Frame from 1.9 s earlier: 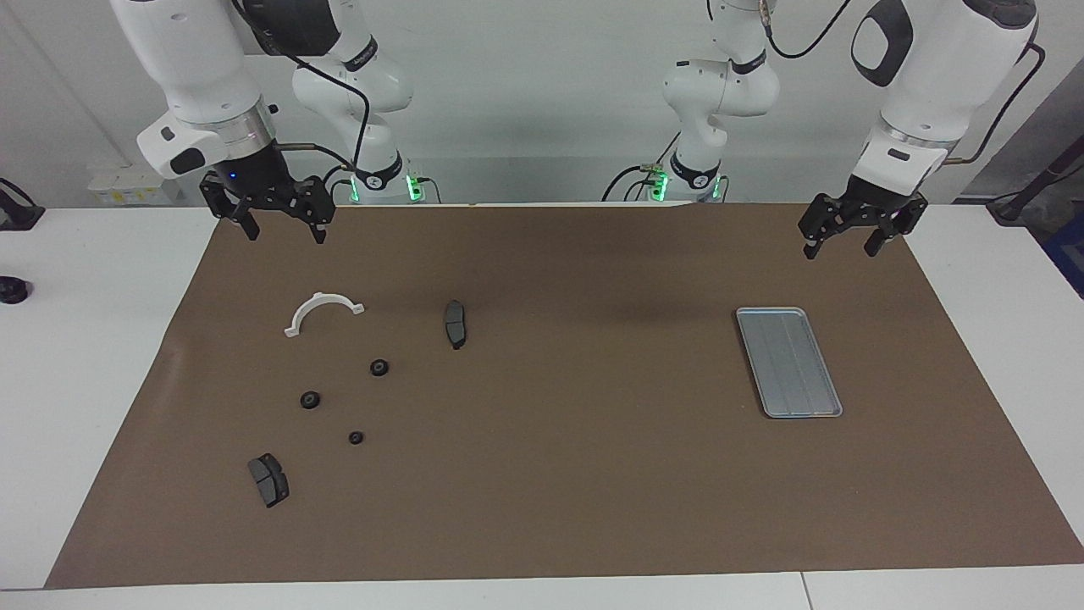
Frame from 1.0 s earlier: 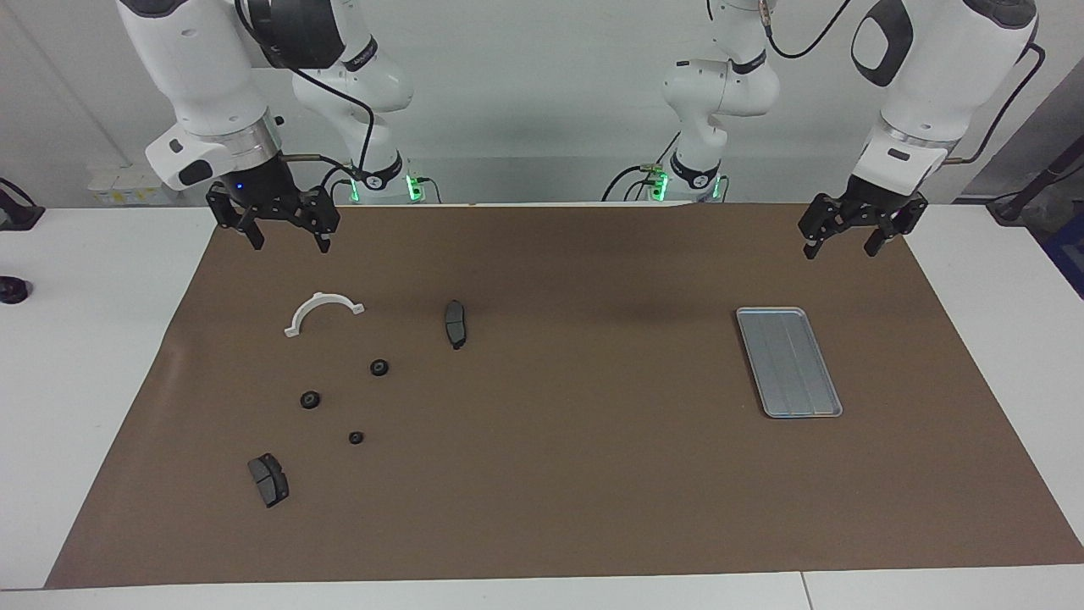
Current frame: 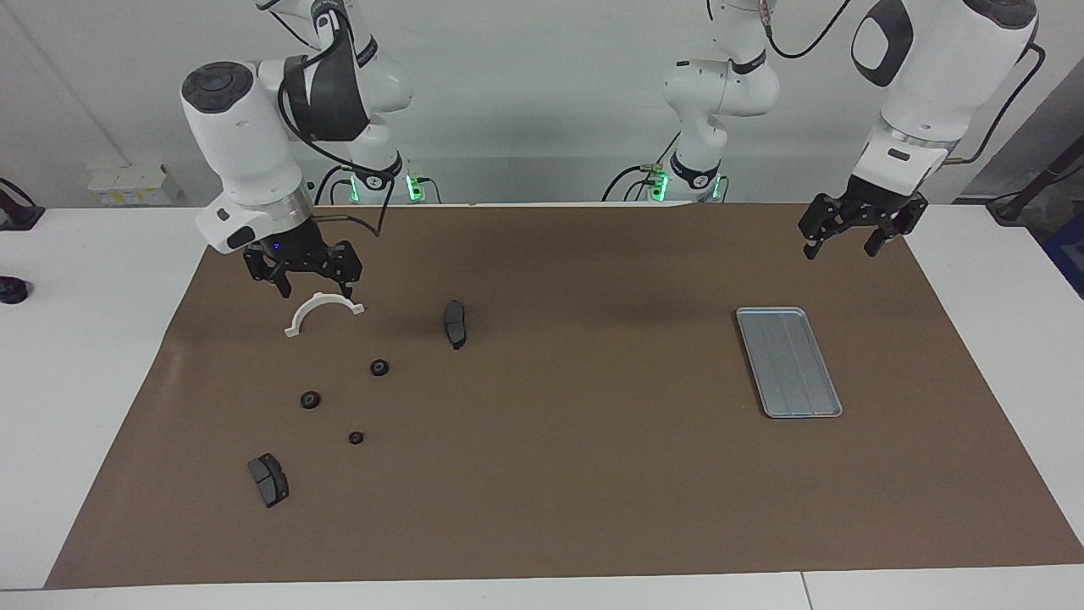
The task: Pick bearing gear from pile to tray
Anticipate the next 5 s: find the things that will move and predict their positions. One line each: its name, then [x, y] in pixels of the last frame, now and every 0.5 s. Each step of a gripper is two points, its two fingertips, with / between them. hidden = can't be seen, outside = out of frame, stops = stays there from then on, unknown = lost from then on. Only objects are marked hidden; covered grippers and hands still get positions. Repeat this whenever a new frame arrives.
black bearing gear: [379, 368] [379, 368] [379, 368] [379, 368] [379, 368] [389, 363] [450, 350] [524, 346] [590, 347] stops
robot's right gripper: [304, 310]/[359, 310] [337, 347]/[387, 345] [348, 364]/[396, 361] [359, 368]/[402, 365] [371, 372]/[393, 371] [375, 371]/[393, 369] [439, 354]/[457, 354] [529, 346]/[548, 346] [581, 351]/[598, 352] [590, 352]/[608, 352] [566, 354]/[613, 356]

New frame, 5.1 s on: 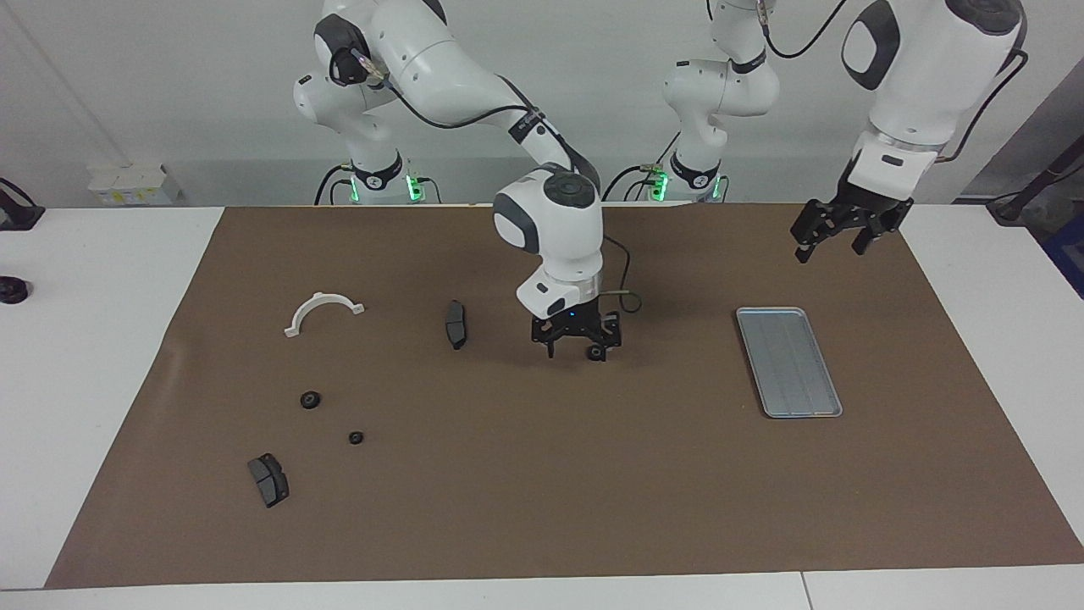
black bearing gear: [594, 352] [594, 352] [594, 352] [594, 352] [594, 352] [594, 352] [594, 353] [593, 356] [619, 367] [676, 380] [767, 370]
black bearing gear: [310, 400] [310, 400] [310, 400] [310, 400] [310, 400] [310, 400] [318, 396] [373, 368] [450, 352] [512, 345] [576, 348]
robot's left gripper: [803, 257]/[855, 250] [667, 288]/[719, 280] [595, 349]/[643, 343] [566, 349]/[610, 346] [573, 344]/[604, 342] [572, 348]/[603, 347] [575, 350]/[601, 351] [581, 352]/[597, 353] [594, 361]/[610, 361] [714, 383]/[731, 381] [798, 363]/[815, 364]
robot's right gripper: [553, 356]/[602, 359] [441, 345]/[492, 351] [349, 346]/[402, 349] [282, 374]/[333, 374] [285, 396]/[333, 397] [296, 399]/[324, 400] [303, 400]/[321, 401] [361, 367]/[380, 368] [434, 350]/[452, 352] [532, 346]/[550, 347] [590, 353]/[607, 355]

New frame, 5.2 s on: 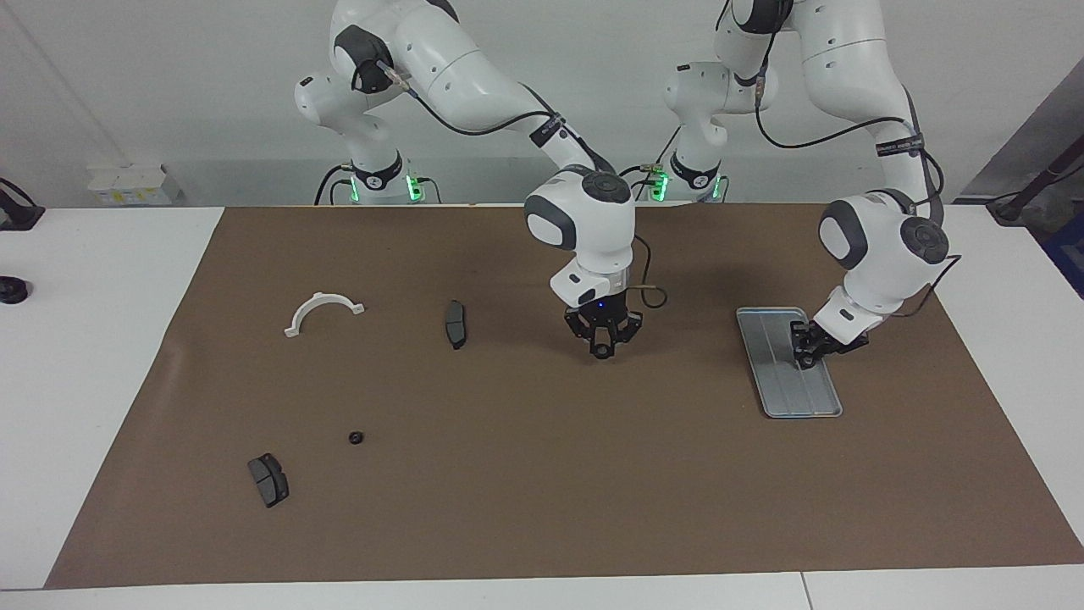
small black bearing gear: [356, 437] [356, 437] [356, 437] [356, 437] [356, 437] [356, 437] [356, 437] [356, 439] [356, 431] [393, 415] [440, 399]
robot's left gripper: [798, 356]/[815, 357] [787, 359]/[826, 363] [700, 375]/[739, 376] [585, 362]/[621, 363] [572, 357]/[600, 359] [578, 355]/[599, 356] [580, 354]/[594, 355] [588, 354]/[595, 354] [586, 357]/[612, 358] [589, 361]/[615, 362] [595, 360]/[614, 360]
robot's right gripper: [594, 352]/[611, 354] [585, 352]/[608, 355] [535, 360]/[583, 367] [422, 374]/[472, 379] [324, 404]/[376, 404] [324, 437]/[375, 437] [335, 442]/[372, 442] [346, 442]/[365, 442] [353, 427]/[365, 427] [413, 407]/[426, 408] [440, 400]/[452, 401]

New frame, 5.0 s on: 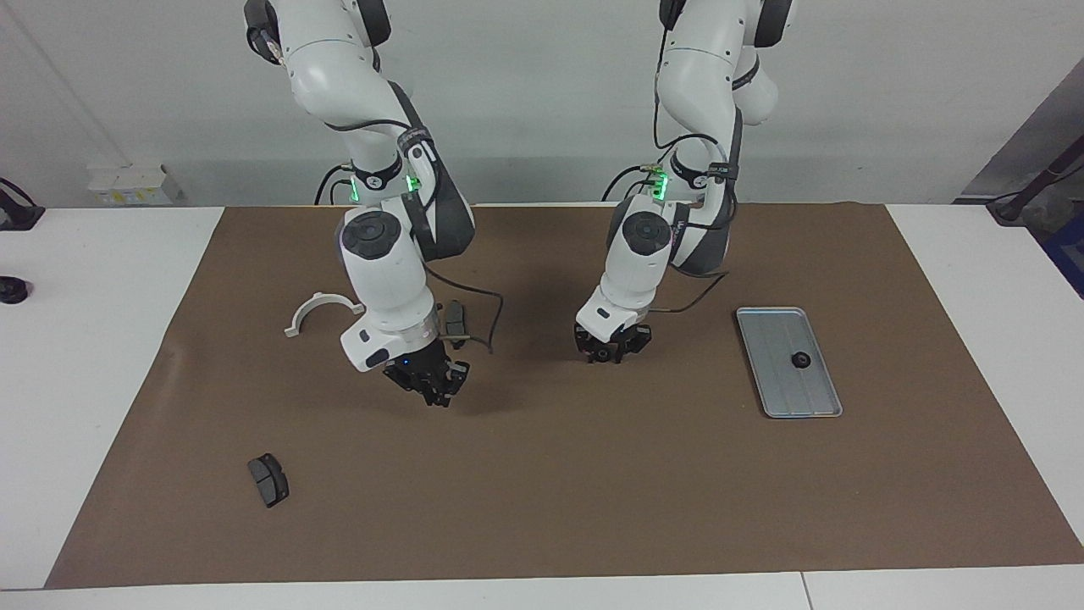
black bearing gear: [601, 354] [613, 360] [685, 372] [778, 376] stops
small black bearing gear: [437, 400] [494, 385] [548, 364] [589, 349] stops
robot's left gripper: [594, 360]/[614, 360] [604, 364]/[620, 364] [737, 395]/[753, 392] [773, 379]/[790, 379] [764, 376]/[806, 377] [645, 371]/[685, 370] [577, 350]/[611, 351] [571, 347]/[599, 349] [573, 351]/[599, 352] [571, 353]/[595, 355] [580, 355]/[591, 356]
robot's right gripper: [438, 401]/[450, 402] [499, 384]/[512, 385] [571, 359]/[583, 360] [579, 354]/[597, 354] [519, 360]/[569, 364] [403, 320]/[459, 329] [318, 272]/[379, 279] [305, 256]/[365, 263] [303, 245]/[363, 252] [266, 225]/[327, 227] [262, 221]/[324, 223]

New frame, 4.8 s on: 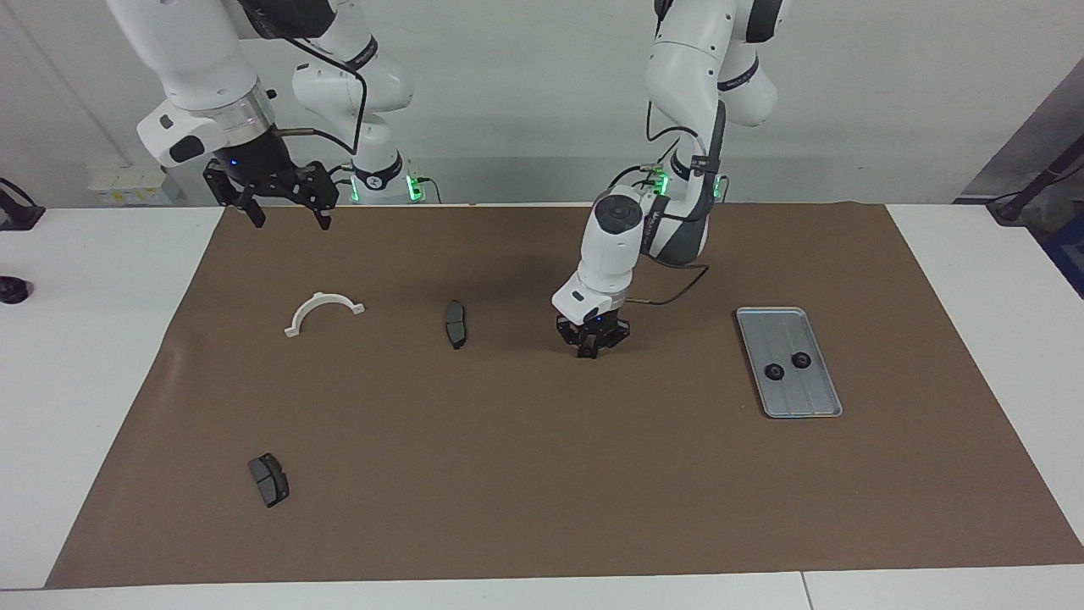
small black bearing gear: [588, 352] [589, 354] [697, 362] [762, 343] [769, 328] stops
robot's left gripper: [576, 354]/[593, 356] [586, 358]/[597, 359] [703, 385]/[715, 384] [774, 340]/[785, 341] [763, 327]/[786, 330] [793, 312]/[844, 319] [827, 259]/[884, 265] [837, 244]/[894, 244] [843, 243]/[899, 238] [850, 239]/[907, 234] [853, 240]/[910, 234]

